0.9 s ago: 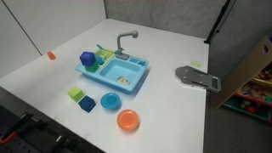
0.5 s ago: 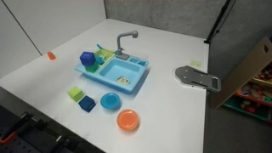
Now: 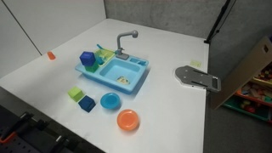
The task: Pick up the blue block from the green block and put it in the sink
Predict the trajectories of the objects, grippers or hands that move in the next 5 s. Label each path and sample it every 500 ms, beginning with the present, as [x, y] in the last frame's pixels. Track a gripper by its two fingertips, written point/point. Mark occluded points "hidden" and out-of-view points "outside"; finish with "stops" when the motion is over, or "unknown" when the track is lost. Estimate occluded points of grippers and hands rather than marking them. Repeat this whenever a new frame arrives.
blue block: [88, 59] [88, 59] [88, 59] [88, 59] [88, 59] [88, 59] [88, 59] [88, 58] [95, 53] [109, 55] [110, 70]
gripper: outside [32, 21]/[26, 18] [62, 38]/[53, 33] [75, 49]/[65, 44] [77, 50]/[66, 45] [85, 50]/[71, 46] [93, 55]/[79, 51] [94, 60]/[83, 57] [99, 55]/[92, 52] [113, 55]/[107, 53] [118, 59]/[109, 54]

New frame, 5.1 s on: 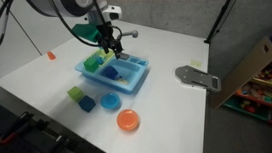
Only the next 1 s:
gripper: [118, 58]/[108, 54] [109, 48]/[97, 43] [86, 31]/[72, 26]

